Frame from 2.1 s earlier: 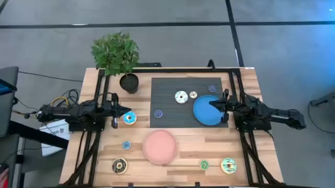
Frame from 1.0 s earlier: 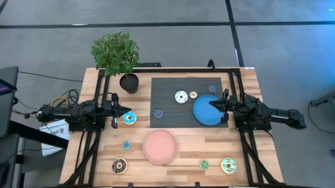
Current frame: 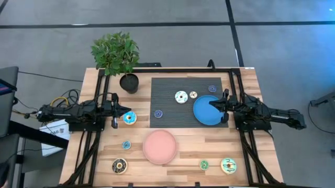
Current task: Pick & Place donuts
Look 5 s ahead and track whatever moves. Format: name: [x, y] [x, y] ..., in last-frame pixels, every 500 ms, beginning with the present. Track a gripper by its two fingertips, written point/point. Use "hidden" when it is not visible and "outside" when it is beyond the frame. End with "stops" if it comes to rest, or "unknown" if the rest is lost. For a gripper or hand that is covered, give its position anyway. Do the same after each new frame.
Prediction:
robot's left gripper: [131, 109]/[131, 109] [131, 109]/[131, 109] [131, 109]/[131, 109] [132, 112]/[132, 112] [136, 106]/[136, 106] [131, 108]/[131, 109] [127, 111]/[129, 115] [125, 112]/[129, 119] [129, 110]/[132, 117] [129, 112]/[132, 118] [129, 113]/[131, 117]

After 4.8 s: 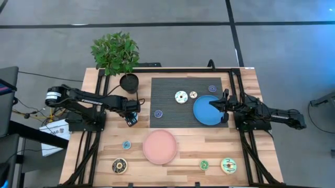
large blue frosted donut: [131, 117] [131, 117] [139, 129] [147, 140] [155, 151] [154, 149] hidden hidden [153, 149] stops
robot's left gripper: [129, 113]/[132, 117] [129, 114]/[132, 118] [140, 113]/[142, 118] [148, 130]/[149, 136] [154, 144]/[155, 149] [151, 144]/[153, 149] [151, 143]/[153, 148] [152, 142]/[153, 149] [152, 137]/[153, 145] [146, 129]/[146, 130] [139, 125]/[139, 125]

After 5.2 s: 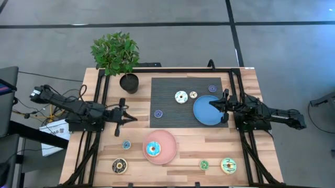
robot's left gripper: [138, 118]/[138, 118] [138, 109]/[138, 109] [138, 112]/[138, 112] [136, 115]/[136, 115] [130, 113]/[130, 113] stops
robot's right gripper: [209, 103]/[209, 103] [209, 103]/[209, 103] [209, 101]/[209, 101] [211, 89]/[211, 89] [200, 82]/[200, 82] [208, 75]/[208, 75] [210, 81]/[213, 81] [207, 86]/[215, 85] [207, 88]/[216, 87] [207, 91]/[216, 90] [208, 90]/[214, 90]

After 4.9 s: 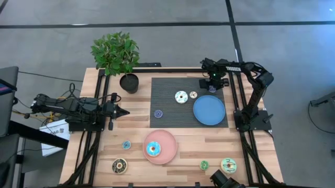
small purple donut: [213, 89] [212, 94] [211, 100] [210, 105] [209, 111] [209, 116] stops
robot's right gripper: [208, 90]/[215, 90] [208, 88]/[214, 88] [206, 95]/[212, 94] [205, 113]/[210, 112] [206, 118]/[212, 117] [206, 118]/[212, 117] [205, 118]/[213, 116] [205, 118]/[212, 115] [203, 114]/[206, 110] [183, 112]/[183, 111] [181, 114]/[181, 114]

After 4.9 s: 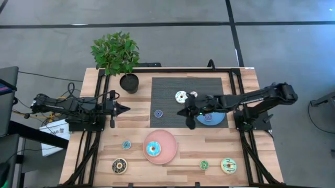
robot's left gripper: [131, 108]/[131, 108] [143, 115]/[143, 115] [135, 131]/[135, 131] [129, 143]/[129, 143] [122, 141]/[126, 144] [119, 148]/[125, 152] [119, 153]/[123, 156] [122, 162]/[125, 164] [117, 158]/[121, 160] [115, 156]/[121, 163] [116, 157]/[120, 165]
robot's right gripper: [178, 114]/[178, 114] [197, 114]/[197, 114] [207, 115]/[207, 115] stops

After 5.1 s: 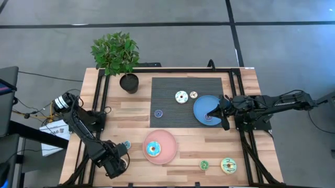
large chocolate sprinkle donut: [119, 166] [119, 165] hidden hidden [122, 166] [127, 161] hidden [161, 134] [160, 136] [159, 137] [157, 138]
robot's left gripper: [116, 156]/[120, 165] [117, 155]/[120, 164] [117, 157]/[120, 166] [118, 158]/[120, 166] [120, 161]/[121, 165] [124, 147]/[126, 152] [142, 121]/[144, 125] [161, 128]/[162, 131] [158, 131]/[160, 134] [156, 132]/[159, 136] [153, 132]/[157, 138]

